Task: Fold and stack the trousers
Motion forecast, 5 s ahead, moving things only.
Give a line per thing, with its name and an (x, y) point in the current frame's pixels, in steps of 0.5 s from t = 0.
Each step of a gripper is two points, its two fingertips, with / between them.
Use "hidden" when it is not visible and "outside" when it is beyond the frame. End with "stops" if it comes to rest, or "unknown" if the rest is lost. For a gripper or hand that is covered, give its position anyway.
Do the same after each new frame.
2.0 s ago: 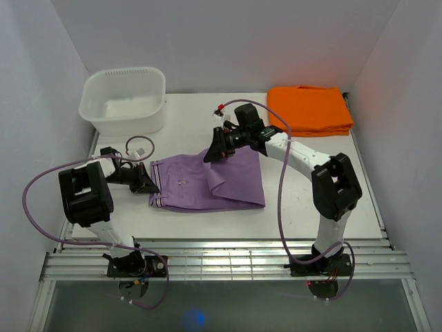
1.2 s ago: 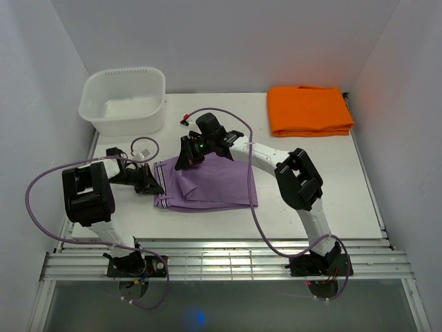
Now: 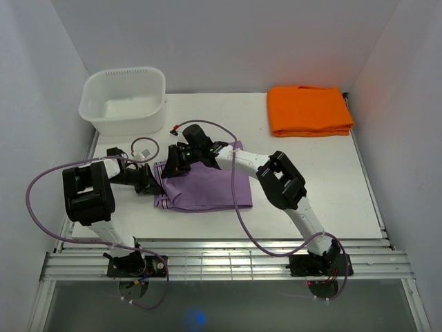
robot's left gripper: (165, 192)/(165, 192) (133, 184)/(141, 179) (157, 156)/(163, 158) (164, 190)/(166, 188) (158, 184)/(162, 183) (158, 200)/(162, 199) (157, 171)/(164, 173) (184, 166)/(194, 180) (214, 186)/(217, 206) (220, 192)/(222, 211) (222, 195)/(222, 198)
robot's right gripper: (161, 177)/(163, 177) (160, 164)/(171, 159) (222, 149)/(226, 144) (234, 197)/(239, 195) (238, 184)/(243, 181) (244, 195)/(251, 192) (241, 169)/(251, 164) (244, 187)/(254, 188) (243, 183)/(243, 183) (239, 175)/(239, 175) (238, 171)/(243, 175)

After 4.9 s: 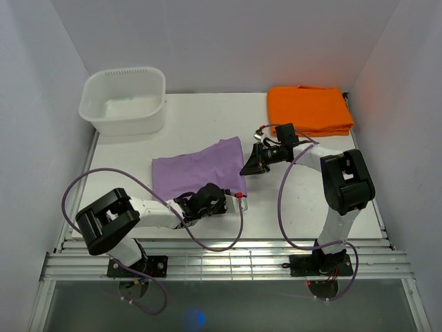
purple trousers: (202, 176) (204, 176) (207, 174) (208, 171) (222, 144) (225, 145) (225, 152) (227, 155) (231, 158) (231, 161) (235, 167)
robot's left gripper: (221, 194)/(222, 201) (224, 195)/(224, 197) (230, 189)/(231, 191) (230, 190)/(231, 192) (207, 168)/(215, 181) (211, 170)/(219, 185) (219, 169)/(221, 186) (226, 179)/(226, 179) (234, 182)/(234, 182) (238, 185)/(238, 185) (243, 192)/(243, 192)
robot's right gripper: (240, 173)/(240, 173) (242, 175)/(252, 183) (236, 174)/(244, 185) (230, 178)/(232, 180) (238, 146)/(238, 146) (243, 164)/(244, 164) (246, 169)/(246, 169) (245, 169)/(251, 169) (265, 171)/(272, 181) (261, 165)/(266, 177) (262, 157)/(267, 166)

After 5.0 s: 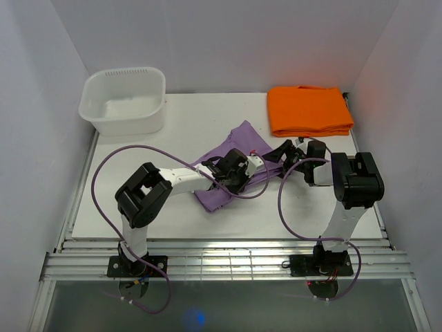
purple trousers: (235, 167) (236, 161) (246, 138) (266, 110) (287, 95) (297, 96) (302, 100) (303, 102) (304, 104) (307, 106) (310, 106)
robot's left gripper: (243, 191)/(243, 191) (235, 191)/(240, 198) (197, 167)/(212, 181) (188, 168)/(202, 183) (186, 169)/(201, 184) (186, 170)/(201, 185) (186, 171)/(201, 186) stops
robot's right gripper: (262, 157)/(267, 168) (259, 161)/(259, 161) (260, 110)/(260, 110) (281, 86)/(282, 86) (313, 80)/(314, 80) (330, 83)/(330, 83) (335, 87)/(336, 87) (338, 91)/(338, 92) (341, 101)/(341, 101) (347, 103)/(350, 103) (346, 112)/(367, 114)

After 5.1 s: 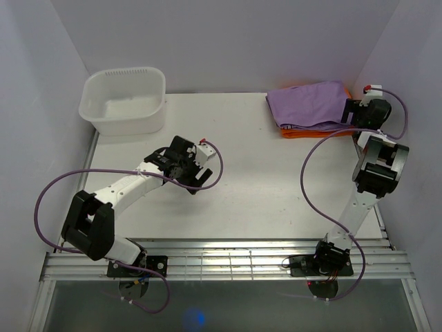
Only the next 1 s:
robot's left gripper: (185, 173)/(199, 188) (170, 175)/(187, 184) (156, 172)/(174, 174)
robot's right gripper: (347, 113)/(369, 114) (351, 114)/(373, 113) (321, 160)/(339, 155)

